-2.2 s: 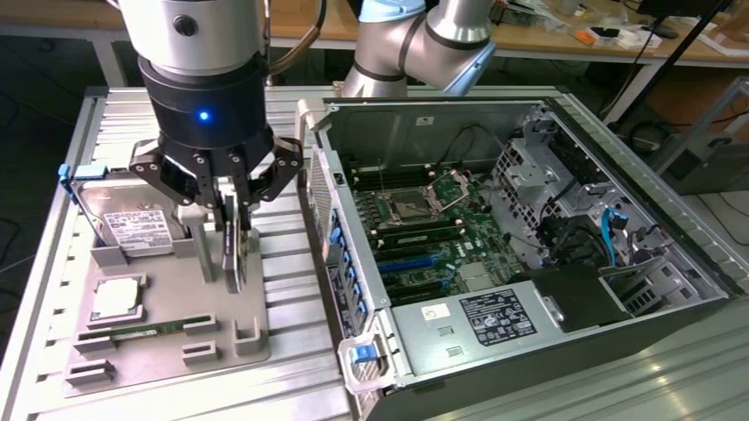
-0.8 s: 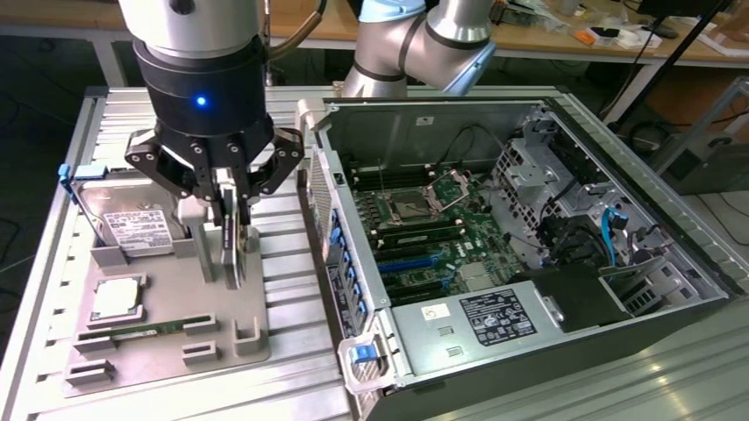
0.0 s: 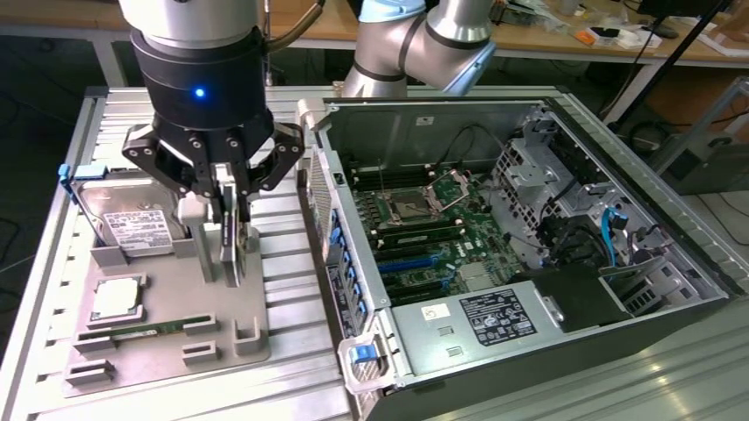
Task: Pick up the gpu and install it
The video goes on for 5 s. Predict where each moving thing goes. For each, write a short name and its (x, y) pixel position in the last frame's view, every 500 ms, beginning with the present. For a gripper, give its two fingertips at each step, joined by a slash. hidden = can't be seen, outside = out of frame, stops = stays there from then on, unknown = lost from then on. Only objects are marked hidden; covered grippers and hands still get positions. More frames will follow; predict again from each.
graphics card: (233, 229) (233, 227) (233, 225) (232, 223) (232, 221) (231, 218) (230, 216) (230, 214) (230, 212) stops
gripper: (242, 214)/(223, 215) (242, 212)/(223, 213) (242, 211)/(223, 212) (242, 209)/(222, 210) (241, 207)/(222, 209) (241, 205)/(221, 207) (241, 203)/(221, 204) (240, 201)/(220, 202) (240, 199)/(220, 200) stops

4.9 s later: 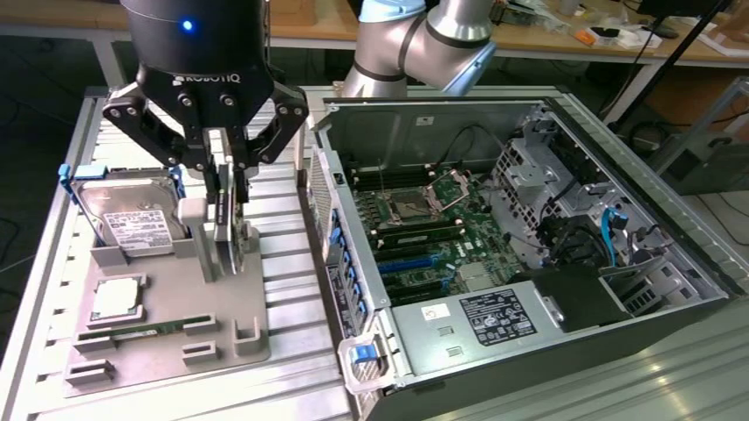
graphics card: (229, 208) (229, 206) (229, 205) (228, 205) (228, 204) (228, 202) (226, 198) (226, 195) (225, 191) (224, 188) (224, 184)
gripper: (240, 195)/(219, 196) (239, 193)/(218, 194) (239, 191)/(218, 192) (239, 191)/(218, 192) (239, 190)/(217, 192) (239, 187)/(217, 188) (238, 183)/(216, 184) (238, 179)/(215, 180) (237, 176)/(215, 177) (237, 173)/(214, 174) (237, 169)/(213, 170)

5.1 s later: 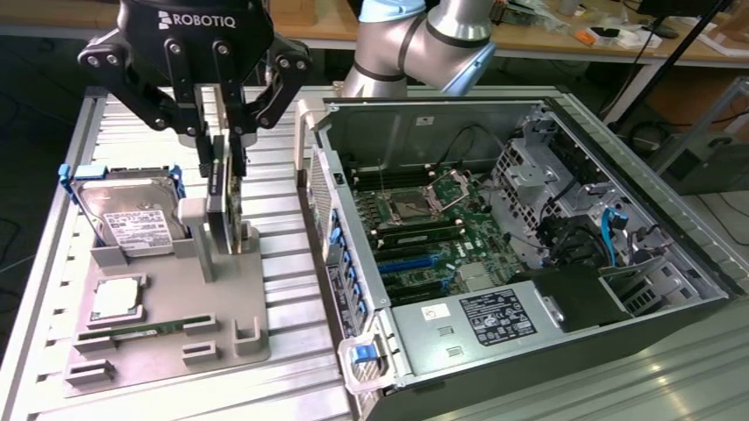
graphics card: (224, 184) (223, 179) (222, 176) (221, 174) (221, 174) (221, 174) (221, 174) (234, 173) (266, 170) (294, 168) (321, 167)
gripper: (236, 168)/(213, 168) (236, 163)/(212, 164) (235, 158)/(211, 159) (235, 158)/(211, 158) (235, 158)/(211, 159) (235, 158)/(211, 159) (235, 158)/(211, 159) (246, 157)/(222, 158) (276, 155)/(254, 156) (303, 154)/(281, 154) (331, 152)/(310, 153)

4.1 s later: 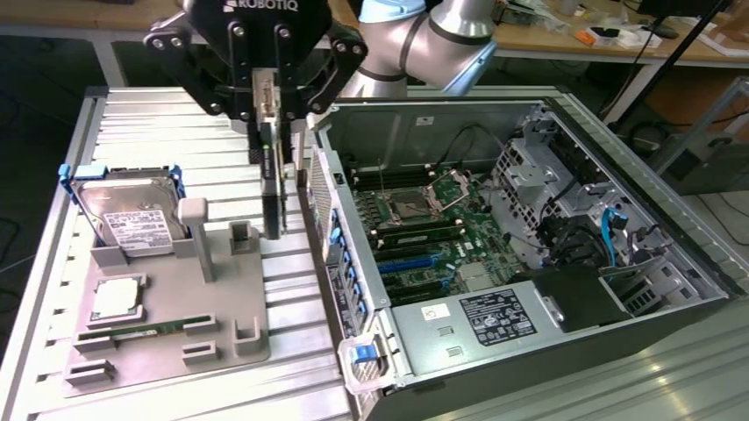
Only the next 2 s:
graphics card: (273, 170) (300, 168) (327, 167) (353, 165) (380, 164)
gripper: (281, 155)/(259, 156) (309, 153)/(287, 154) (336, 152)/(315, 152) (363, 150)/(343, 151) (388, 148)/(369, 149)

